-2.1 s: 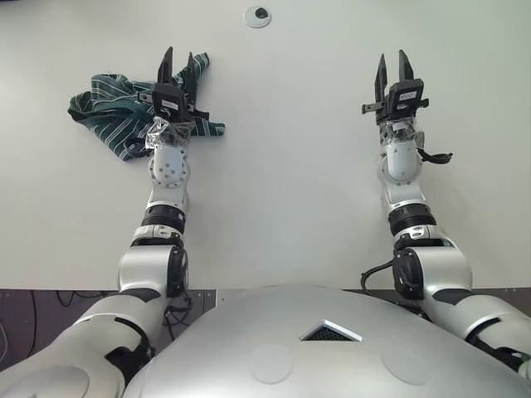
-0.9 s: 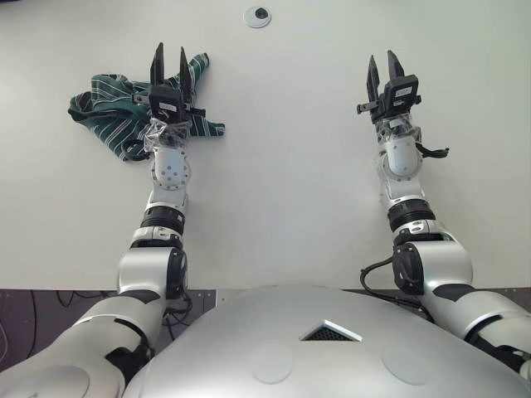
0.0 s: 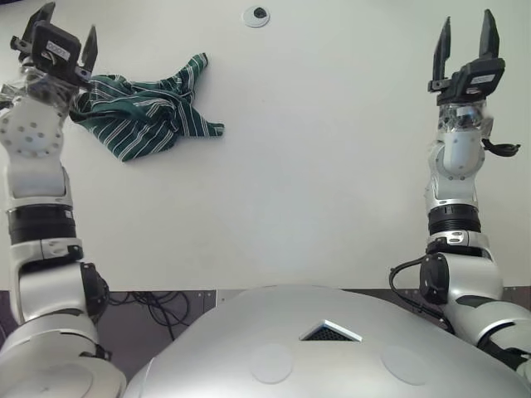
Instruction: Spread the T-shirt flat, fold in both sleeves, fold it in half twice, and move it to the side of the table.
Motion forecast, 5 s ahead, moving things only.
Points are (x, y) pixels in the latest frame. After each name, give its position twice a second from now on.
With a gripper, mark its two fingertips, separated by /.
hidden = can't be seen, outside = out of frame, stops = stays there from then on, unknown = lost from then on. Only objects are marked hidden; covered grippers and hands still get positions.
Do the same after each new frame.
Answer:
green striped T-shirt: (143, 112) (257, 190) (262, 190) (267, 190) (282, 161) (282, 161) (282, 161) (282, 161) (293, 154) (310, 142) (314, 148)
left gripper: (54, 3)/(94, 25) (231, 158)/(237, 176) (195, 107)/(213, 125) (158, 56)/(189, 75) (134, 46)/(168, 61) (139, 54)/(172, 69) (141, 59)/(174, 73) (142, 61)/(175, 75) (160, 72)/(192, 90) (190, 89)/(219, 115) (241, 141)/(252, 172)
right gripper: (449, 17)/(487, 9) (418, 21)/(457, 0) (359, 121)/(380, 96) (300, 221)/(304, 192) (343, 148)/(353, 124) (330, 163)/(341, 137) (328, 172)/(333, 148) (331, 161)/(333, 148) (348, 125)/(348, 118) (374, 72)/(373, 64) (395, 99)/(392, 91)

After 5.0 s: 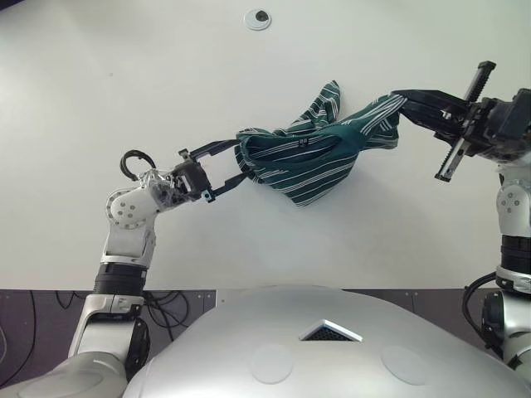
green striped T-shirt: (314, 148) (314, 148) (304, 104) (294, 60) (295, 17) (290, 13) (277, 117) (273, 107) (273, 62) (272, 17) (272, 7)
left gripper: (241, 141)/(252, 172) (247, 130)/(257, 158) outside outside outside outside (228, 224)/(229, 228) outside outside outside outside
right gripper: (395, 99)/(392, 91) (397, 102)/(394, 95) outside outside outside outside (372, 177)/(373, 172) outside outside outside outside

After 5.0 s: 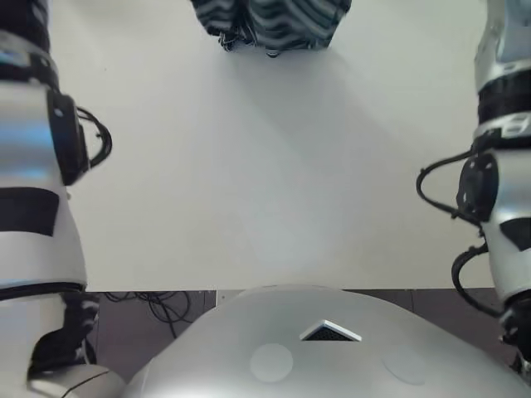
green striped T-shirt: (272, 7) (264, 139) (279, 179) (279, 180) (280, 181) (282, 187) (286, 194) (287, 194) (301, 177) stops
left gripper: outside (192, 212)/(193, 218) (218, 266)/(217, 273) (213, 272)/(213, 289) (192, 188)/(199, 204) (164, 199)/(168, 214) (147, 183)/(153, 200) (198, 124)/(205, 140) (217, 88)/(228, 106) (158, 67)/(174, 81) (175, 215)/(188, 224)
right gripper: outside (348, 216)/(348, 210) (367, 261)/(367, 255) (384, 254)/(384, 235) (370, 216)/(373, 194) (388, 216)/(392, 195) (383, 220)/(389, 199) (353, 135)/(362, 115) (340, 95)/(352, 77) (339, 66)/(353, 45) (354, 75)/(371, 55)

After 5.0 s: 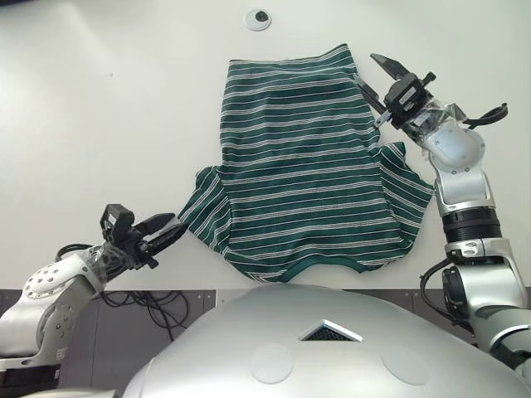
green striped T-shirt: (301, 173) (301, 173) (289, 178) (269, 186) (276, 184) (278, 183) (278, 182) (279, 181) (279, 181) (277, 180) (274, 178)
left gripper: (175, 215)/(188, 224) (183, 218)/(190, 222) (172, 215)/(175, 217) (147, 208)/(149, 211) (206, 196)/(209, 200) (223, 177)/(228, 182) (230, 155)/(238, 163) (236, 134)/(248, 144) (238, 131)/(250, 140) (235, 131)/(247, 139) (231, 130)/(243, 137)
right gripper: (354, 75)/(371, 55) (352, 77)/(370, 58) (351, 80)/(368, 61) (349, 83)/(365, 64) (363, 77)/(381, 59) (372, 112)/(387, 97) (380, 157)/(390, 145) (388, 202)/(393, 193) (389, 217)/(392, 211) (374, 219)/(376, 216) (336, 215)/(338, 212)

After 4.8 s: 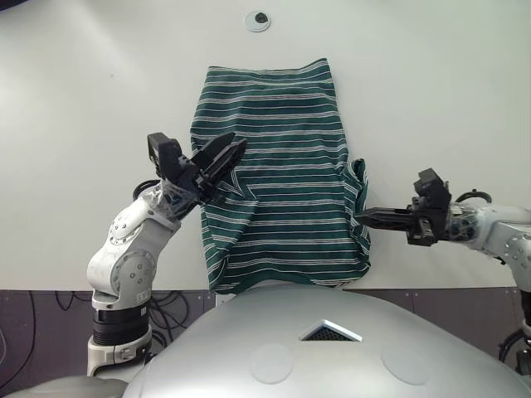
green striped T-shirt: (275, 179) (272, 177) (272, 177) (272, 177) (272, 175) (269, 167) (267, 154) (265, 126) (263, 118) (263, 121) (262, 137)
left gripper: (235, 133)/(246, 139) (227, 126)/(238, 133) (207, 192)/(220, 207) (217, 230)/(220, 250) (228, 250)/(222, 273) (216, 229)/(215, 243) (204, 192)/(205, 199) (191, 102)/(195, 109) (192, 70)/(199, 77) (183, 51)/(198, 60) (232, 109)/(227, 135)
right gripper: (354, 218)/(356, 215) (309, 211)/(311, 207) (350, 212)/(353, 197) (350, 240)/(349, 219) (343, 263)/(338, 239) (351, 232)/(349, 217) (352, 185)/(354, 177) (333, 92)/(337, 85) (326, 71)/(330, 64) (319, 51)/(327, 43) (297, 155)/(295, 144)

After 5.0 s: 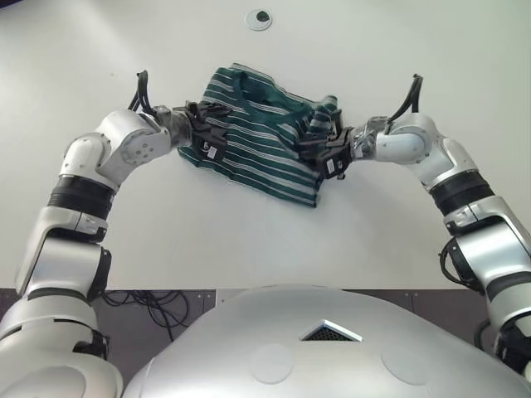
green striped T-shirt: (262, 137) (278, 172) (278, 172) (280, 173) (280, 173) (281, 173) (281, 188) (281, 199) (281, 175) (280, 153) (278, 140)
left gripper: (232, 109)/(227, 135) (272, 99)/(272, 108) (194, 172)/(202, 199) (218, 200)/(221, 233) (224, 217)/(224, 235) (228, 223)/(227, 232) (227, 240)/(227, 246) (223, 241)/(223, 248) (222, 187)/(222, 194) (221, 143)/(222, 150) (214, 124)/(219, 133)
right gripper: (297, 155)/(295, 144) (273, 159)/(275, 141) (363, 207)/(368, 187) (337, 242)/(338, 217) (319, 247)/(328, 228) (319, 245)/(326, 234) (331, 249)/(334, 242) (342, 236)/(343, 229) (333, 181)/(334, 175) (325, 133)/(326, 127) (328, 94)/(335, 85)

